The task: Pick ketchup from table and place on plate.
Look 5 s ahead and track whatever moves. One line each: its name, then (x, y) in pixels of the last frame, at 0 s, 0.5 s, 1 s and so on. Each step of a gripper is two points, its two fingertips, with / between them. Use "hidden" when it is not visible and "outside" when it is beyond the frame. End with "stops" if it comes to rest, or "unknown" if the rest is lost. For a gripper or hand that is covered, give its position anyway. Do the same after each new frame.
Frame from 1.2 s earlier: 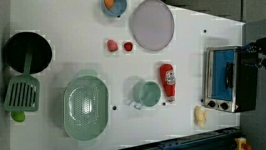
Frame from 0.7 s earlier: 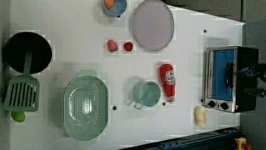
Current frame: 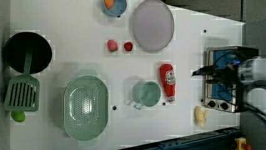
red plush ketchup bottle: (168, 82) (168, 82) (168, 82) (167, 80) (171, 70) (180, 52) (189, 35) (185, 28) (171, 28) (160, 28) (160, 28)
black robot gripper: (192, 75)/(206, 82) (176, 81)/(188, 81) (166, 84)/(177, 83) (161, 86)/(170, 84) (165, 77)/(174, 75) (176, 60)/(184, 57) (186, 42)/(194, 39) (181, 35)/(189, 32) (165, 35)/(175, 33) (151, 34)/(164, 34) (175, 27)/(189, 32)

